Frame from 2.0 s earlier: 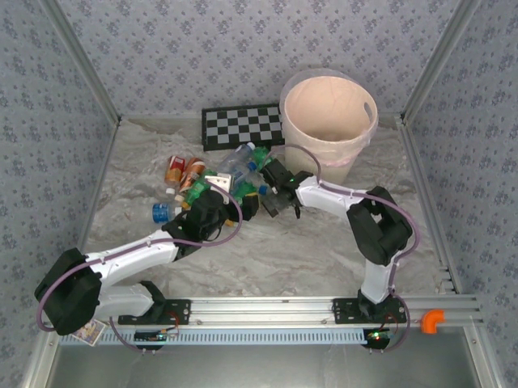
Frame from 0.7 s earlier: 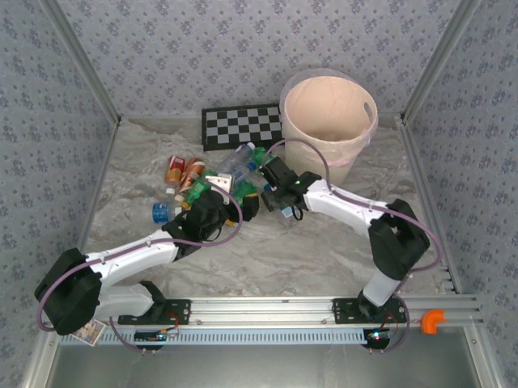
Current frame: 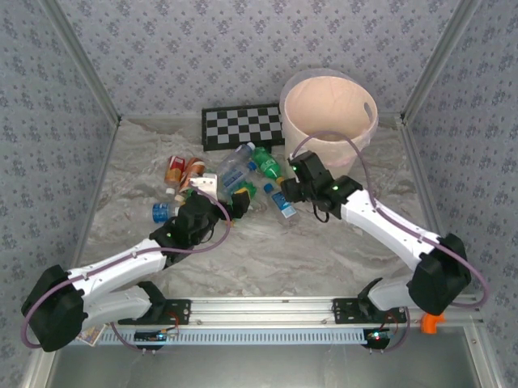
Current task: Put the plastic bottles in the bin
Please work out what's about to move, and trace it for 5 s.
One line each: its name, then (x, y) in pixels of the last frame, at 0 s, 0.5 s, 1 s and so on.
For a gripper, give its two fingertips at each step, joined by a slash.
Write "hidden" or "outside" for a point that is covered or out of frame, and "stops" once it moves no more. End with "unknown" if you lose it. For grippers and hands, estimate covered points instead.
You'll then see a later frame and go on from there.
small clear bottle with blue cap: (282, 204) (282, 204) (282, 204) (281, 204) (289, 171) (326, 125) (350, 92) hidden hidden hidden hidden
robot's left gripper: (215, 186)/(243, 189) (216, 188)/(243, 190) (216, 188)/(244, 190) (217, 189)/(245, 192) (218, 189)/(245, 192) (220, 191)/(247, 194) (221, 190)/(248, 193) (220, 189)/(247, 192) (221, 190)/(248, 193) (221, 194)/(249, 197) (217, 199)/(245, 201)
robot's right gripper: (288, 186)/(307, 181) (276, 206)/(297, 198) (273, 208)/(291, 200) (275, 207)/(287, 201) (278, 181)/(292, 175) (320, 133)/(337, 131) (350, 94)/(366, 97) (330, 90)/(364, 95) (316, 123)/(351, 124) (305, 170)/(337, 163) (286, 193)/(312, 183)

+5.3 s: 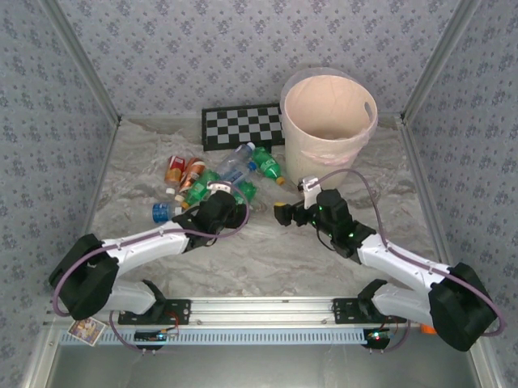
green soda bottle: (240, 200) (240, 200) (240, 198) (246, 185) (248, 159) (256, 128) (307, 93) (331, 96) (332, 133) (326, 137) (326, 138)
red-label tea bottle: (174, 174) (174, 174) (170, 173) (163, 171) stops
orange-label bottle: (190, 177) (190, 177) (186, 176) stops
robot's left gripper: (216, 205)/(242, 207) (221, 216)/(238, 218) (228, 219)/(234, 220) (232, 212)/(240, 214) (226, 193)/(235, 194) (241, 156)/(250, 158) (291, 120)/(300, 123) (307, 106)/(320, 112) (299, 110)/(328, 123) (261, 124)/(294, 138) (186, 165)/(220, 167)

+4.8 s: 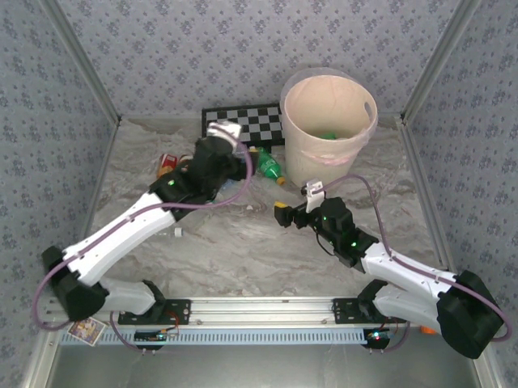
clear bottle with green cap: (198, 214) (198, 214) (198, 214) hidden hidden (201, 204) (203, 194) (216, 168) (245, 135) (282, 101) (313, 104)
robot's left gripper: (216, 143)/(250, 151) (163, 203)/(194, 198) (170, 212)/(198, 206) (187, 213)/(211, 207) (198, 224)/(221, 222) (203, 221)/(221, 220) (206, 213)/(223, 212) (203, 192)/(221, 191) (240, 159)/(258, 162) (271, 123)/(290, 128) (303, 97)/(322, 103)
robot's right gripper: (277, 203)/(302, 191) (267, 217)/(286, 201) stops

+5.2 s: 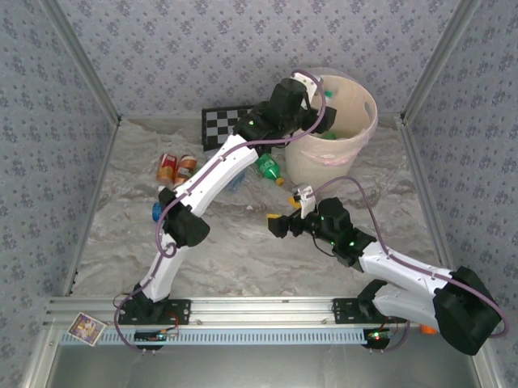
clear bottle with green cap: (325, 105) (339, 127) (342, 132) stops
clear bottle with white cap: (159, 231) (159, 231) hidden hidden hidden hidden hidden (150, 232) (149, 238) (148, 244) (155, 235)
robot's left gripper: (302, 103)/(329, 111) (283, 110)/(314, 119) (218, 146)/(250, 148) (166, 199)/(193, 187) (162, 228)/(184, 212) (167, 238)/(182, 223) (166, 240)/(181, 224) (141, 250)/(153, 229) (135, 252)/(145, 227) (140, 255)/(152, 233) (139, 247)/(148, 230)

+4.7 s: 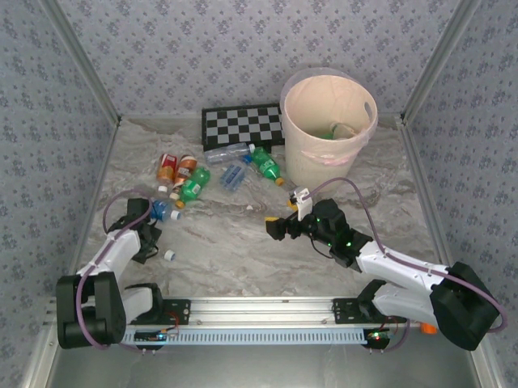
clear bottle with white cap: (149, 244) (160, 229) (170, 213) (203, 165) (253, 112) (291, 98) (315, 110) (321, 134) stops
robot's left gripper: (140, 254)/(149, 237) (140, 243)/(148, 226) (160, 216)/(172, 202) (196, 166)/(212, 156) (243, 106)/(262, 100) (294, 77)/(314, 74) (300, 94)/(327, 94) (284, 99)/(315, 100) (226, 139)/(256, 137) (184, 181)/(213, 177) (153, 209)/(175, 193)
robot's right gripper: (266, 218)/(287, 204) (266, 218)/(287, 204) (266, 219)/(287, 204) (267, 217)/(288, 203) (268, 214)/(290, 200) (283, 209)/(308, 197) (287, 207)/(313, 197) (287, 207)/(313, 197) (284, 210)/(310, 200) (262, 206)/(288, 194) (256, 208)/(283, 196)

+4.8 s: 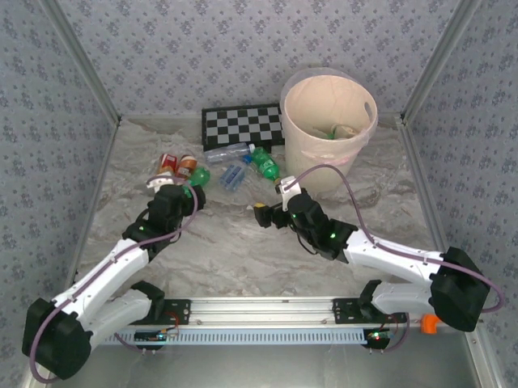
blue-label bottle with white cap: hidden hidden (156, 208) (154, 206) (155, 199) (157, 191) (183, 161) (235, 123) (289, 99) (317, 114) (321, 133)
robot's left gripper: (166, 199)/(194, 188) (147, 220)/(164, 201) (146, 226)/(160, 204) (142, 218)/(155, 195) (145, 213)/(154, 197) (140, 199)/(149, 183) (171, 166)/(184, 154) (224, 123)/(242, 116) (280, 93)/(300, 93) (308, 79)/(331, 83) (300, 90)/(331, 96)
robot's right gripper: (259, 204)/(286, 193) (257, 212)/(284, 198) (262, 214)/(289, 201) (263, 213)/(291, 200) (267, 215)/(294, 203) (270, 216)/(298, 204) (304, 205)/(335, 196) (316, 211)/(348, 203) (331, 215)/(361, 208) stops

